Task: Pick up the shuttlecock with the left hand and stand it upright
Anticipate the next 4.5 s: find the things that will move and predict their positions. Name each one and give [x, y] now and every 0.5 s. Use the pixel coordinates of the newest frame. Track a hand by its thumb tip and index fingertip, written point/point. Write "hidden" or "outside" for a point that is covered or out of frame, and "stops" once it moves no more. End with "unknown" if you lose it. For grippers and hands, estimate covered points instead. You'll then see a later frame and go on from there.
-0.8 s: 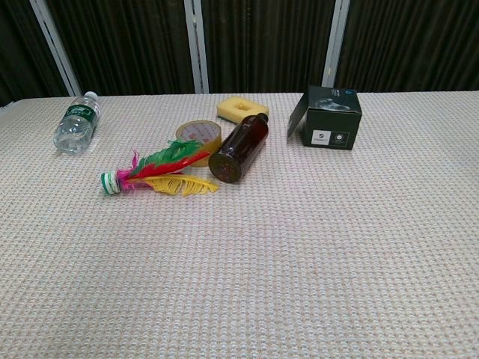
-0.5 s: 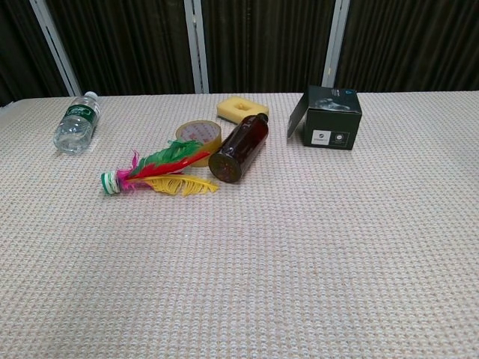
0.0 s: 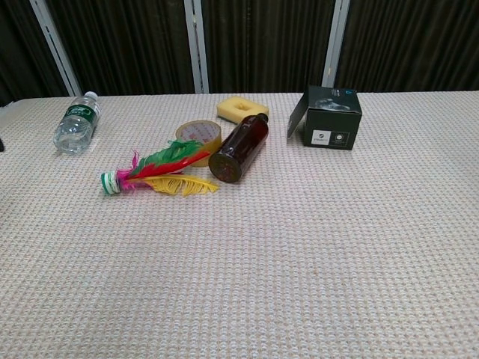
colorful feather shuttlecock: [159, 171] [159, 171] [159, 171] [159, 171] [157, 163] [133, 158] [84, 169] [90, 185] [73, 197] [62, 188]
left robot hand: outside [98, 189]/[103, 144] [159, 178]/[159, 151] [157, 177]/[157, 156] [166, 163]/[160, 150] [146, 153]/[140, 147] [93, 159]/[91, 158] [100, 175]/[95, 174] [69, 196]/[78, 169] outside

